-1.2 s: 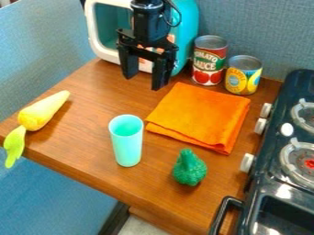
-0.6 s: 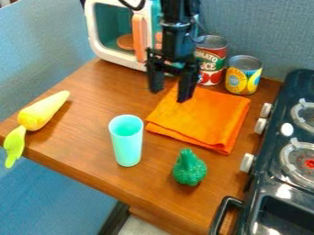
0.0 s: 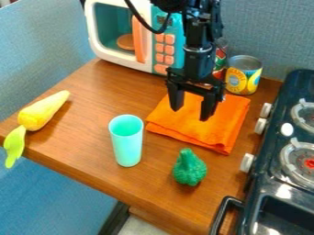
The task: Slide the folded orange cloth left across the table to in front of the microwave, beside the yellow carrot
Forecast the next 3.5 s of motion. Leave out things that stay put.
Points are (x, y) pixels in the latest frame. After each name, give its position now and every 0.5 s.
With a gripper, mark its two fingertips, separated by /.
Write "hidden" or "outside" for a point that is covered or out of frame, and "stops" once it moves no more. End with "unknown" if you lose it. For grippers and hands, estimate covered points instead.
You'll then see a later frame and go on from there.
folded orange cloth: (200, 116) (200, 116) (199, 117) (192, 115) (150, 103) (116, 93) stops
black robot gripper: (176, 109)/(205, 120) (183, 114)/(211, 125) (182, 118)/(209, 130) (173, 118)/(200, 132) (133, 106)/(158, 118) (99, 94)/(123, 104) (92, 82)/(117, 93) (84, 78)/(109, 89)

